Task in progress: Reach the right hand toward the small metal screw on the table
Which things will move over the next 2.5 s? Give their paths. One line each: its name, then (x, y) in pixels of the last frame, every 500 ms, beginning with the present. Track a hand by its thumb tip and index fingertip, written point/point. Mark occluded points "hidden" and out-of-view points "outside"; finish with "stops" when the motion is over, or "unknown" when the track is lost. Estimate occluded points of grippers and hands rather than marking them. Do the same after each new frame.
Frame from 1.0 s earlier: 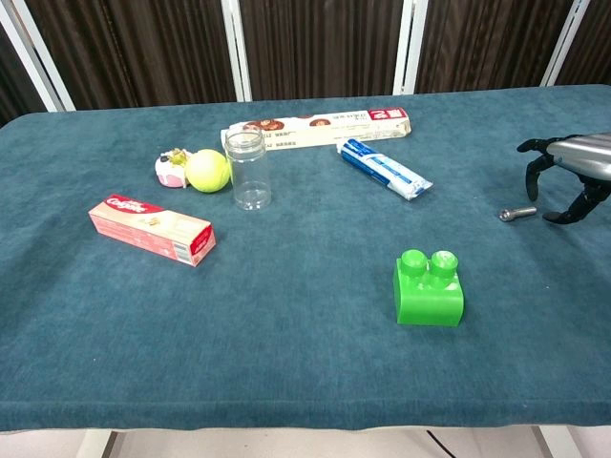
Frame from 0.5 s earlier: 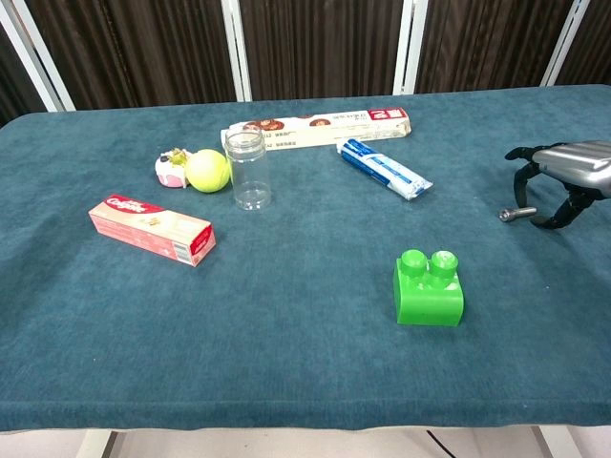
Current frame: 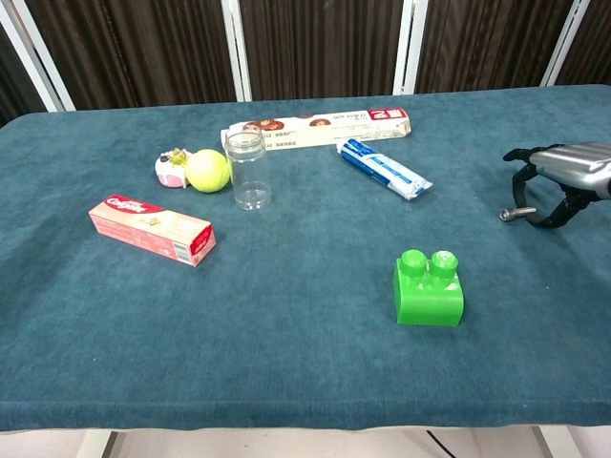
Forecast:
small metal screw: (517, 214) (517, 212) (508, 204) (503, 202) stops
right robot hand: (528, 218)/(521, 207) (530, 214)/(528, 203) (514, 200)/(510, 190) outside outside outside

